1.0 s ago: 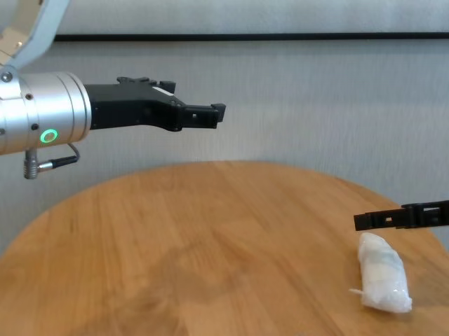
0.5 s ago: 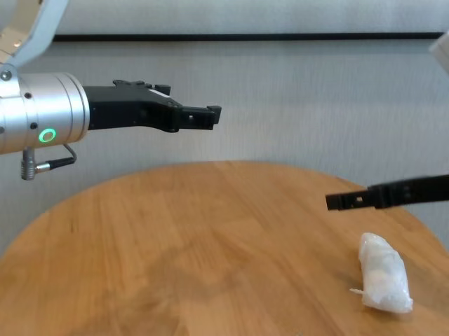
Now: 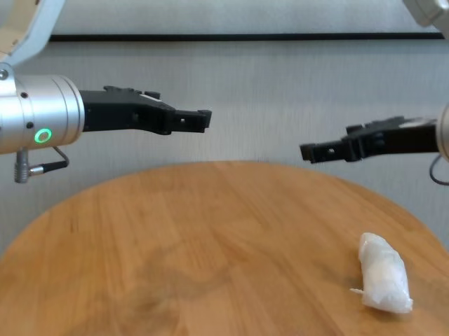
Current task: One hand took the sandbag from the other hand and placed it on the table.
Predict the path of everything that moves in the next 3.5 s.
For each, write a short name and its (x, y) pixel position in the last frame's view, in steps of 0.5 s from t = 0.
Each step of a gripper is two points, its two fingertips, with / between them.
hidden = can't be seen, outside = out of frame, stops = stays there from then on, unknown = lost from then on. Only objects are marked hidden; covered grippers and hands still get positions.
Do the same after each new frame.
robot's left gripper: (155, 87)/(203, 104) (142, 96)/(191, 111) (131, 97)/(181, 112) (122, 96)/(173, 111) (116, 96)/(168, 111) stops
robot's right gripper: (296, 152)/(338, 136) (254, 124)/(298, 106) (223, 114)/(270, 96) (203, 110)/(250, 92) (195, 112)/(243, 93) stops

